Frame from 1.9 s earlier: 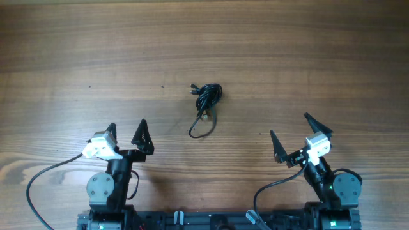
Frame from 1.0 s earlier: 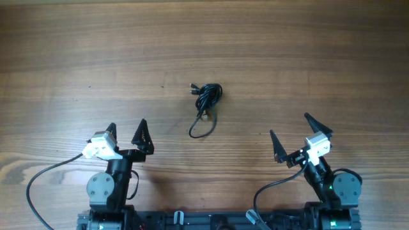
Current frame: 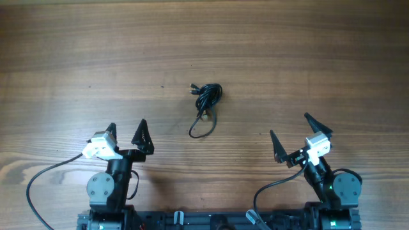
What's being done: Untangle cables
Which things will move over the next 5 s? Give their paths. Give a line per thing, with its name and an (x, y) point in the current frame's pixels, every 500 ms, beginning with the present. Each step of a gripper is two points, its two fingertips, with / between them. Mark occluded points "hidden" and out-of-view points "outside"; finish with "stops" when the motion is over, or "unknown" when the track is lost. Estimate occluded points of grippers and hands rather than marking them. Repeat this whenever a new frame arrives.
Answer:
black cable bundle: (207, 103) (207, 103) (207, 103) (207, 103) (207, 103) (207, 103) (207, 103) (211, 104) (209, 104) (201, 83) (202, 98)
robot's left gripper: (114, 124)/(143, 120) (114, 124)/(143, 120) (114, 124)/(143, 120) (114, 124)/(143, 120) (120, 122)/(148, 122) (119, 100)/(149, 99) (177, 72)/(205, 75) (201, 96)/(216, 102) (201, 93)/(219, 101) (204, 80)/(205, 81) (181, 85)/(182, 84)
robot's right gripper: (271, 131)/(304, 115) (271, 131)/(304, 115) (271, 131)/(304, 115) (271, 131)/(304, 115) (272, 129)/(303, 112) (264, 105)/(289, 85) (267, 77)/(289, 71) (264, 72)/(285, 73) (266, 78)/(289, 81) (268, 75)/(291, 78) (263, 70)/(286, 76)

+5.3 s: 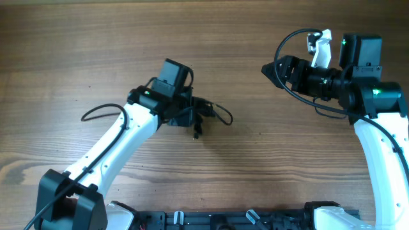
black cable bundle: (203, 113) (210, 114) (210, 114) (210, 114) (210, 114) (211, 117) (213, 120) (214, 124) (213, 125) (213, 124) (214, 121)
robot's left gripper: (193, 107)/(194, 106) (202, 113)/(204, 93) (164, 94)/(179, 81) (130, 111)/(141, 92) (128, 115)/(140, 91) (129, 116)/(141, 95) (168, 103)/(182, 91) (190, 106)/(201, 102) (193, 114)/(206, 114) (205, 116)/(208, 116) (194, 108)/(194, 108)
robot's right gripper: (263, 69)/(286, 77) (263, 69)/(285, 77) (262, 70)/(284, 78) (207, 102)/(229, 90) (200, 113)/(211, 95) (196, 112)/(200, 108) (208, 103)/(211, 103) (210, 105)/(212, 106) (208, 106)/(211, 106) (209, 105)/(212, 106) (217, 102)/(220, 103)

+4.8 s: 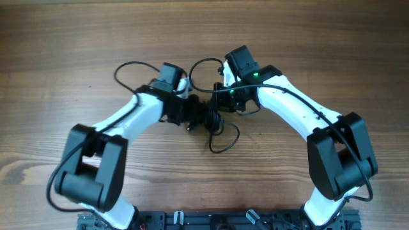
black cable bundle: (213, 123) (215, 118) (216, 112) (209, 111) (202, 111) (202, 111) (201, 112) (201, 112) (199, 113) (197, 113) (201, 111)
robot's left gripper: (200, 115)/(200, 115) (200, 106)/(200, 106) (199, 104)/(200, 104) (193, 103)/(194, 103) (185, 112)/(185, 112) (186, 113)/(186, 113) (186, 114)/(186, 114) (186, 115)/(186, 115) (183, 105)/(183, 105) (181, 106)/(182, 106) (184, 109)/(184, 109)
robot's right gripper: (210, 106)/(213, 107) (219, 102)/(223, 102) (212, 90)/(226, 89) (203, 101)/(212, 98) (201, 99)/(209, 98) (189, 107)/(194, 105) (191, 107)/(197, 106) (193, 104)/(201, 101) (194, 106)/(198, 104) (193, 106)/(194, 106) (200, 74)/(200, 74)

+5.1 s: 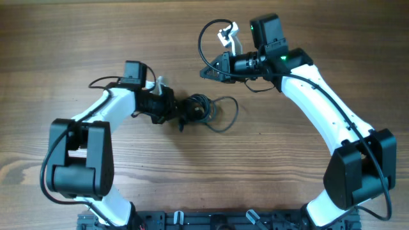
black cable bundle: (202, 111) (208, 114) (208, 114) (208, 114) (209, 114) (210, 114) (209, 115) (204, 130) stops
robot's left gripper: (187, 111)/(187, 111) (189, 115)/(197, 110) (172, 107)/(185, 102) (194, 107)/(201, 104) (197, 106)/(197, 106) (185, 89)/(185, 88) (189, 116)/(189, 116) (153, 137)/(168, 112) (172, 136)/(185, 129) (178, 143)/(186, 138) (184, 140)/(189, 137)
robot's right gripper: (201, 75)/(201, 75) (218, 84)/(226, 86) (231, 79)/(242, 81) (230, 79)/(242, 81) (230, 79)/(242, 81) (212, 89)/(223, 90) (217, 94)/(228, 97) (221, 95)/(234, 97) stops

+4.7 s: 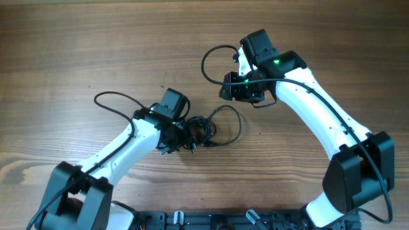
black cable bundle: (204, 130) (206, 127) (202, 107) (204, 98) (207, 77) (209, 68) (207, 65) (205, 69) (217, 83) (254, 110) (256, 120)
robot's left gripper: (179, 144)/(186, 140) (187, 138)/(188, 138) (195, 117)/(195, 117) (198, 106)/(198, 105) (198, 96)/(198, 96) (204, 88)/(204, 87) (197, 81)/(197, 81) (197, 81)/(197, 81) (196, 79)/(196, 78) (177, 73)/(177, 73) (175, 96)/(175, 96)
robot's right gripper: (221, 95)/(235, 97) (220, 95)/(235, 97) (206, 98)/(218, 98) (208, 109)/(220, 111) (208, 97)/(220, 99) (222, 81)/(234, 84) (215, 77)/(230, 78) (201, 67)/(215, 70) (222, 86)/(225, 86) (257, 110)/(260, 110) (248, 81)/(273, 82)

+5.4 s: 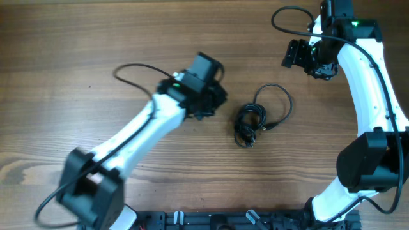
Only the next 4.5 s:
black cable bundle: (256, 120) (257, 120) (258, 120) (258, 120) (260, 119) (255, 114) (232, 104) (208, 96) (208, 91) (208, 88)
robot's left gripper: (216, 104)/(223, 98) (240, 124)/(247, 117) (235, 126)/(247, 115) (244, 132)/(252, 125) (248, 128)/(255, 122) (243, 119)/(243, 119) (205, 98)/(205, 98) (194, 97)/(194, 97) (198, 97)/(198, 97) (194, 79)/(194, 79)
robot's right gripper: (283, 64)/(307, 72) (282, 64)/(307, 72) (282, 64)/(307, 72) (282, 64)/(306, 72) (282, 64)/(306, 72) (280, 64)/(304, 72) (250, 67)/(273, 70) (239, 67)/(261, 70) (228, 74)/(248, 74) (197, 87)/(214, 85)

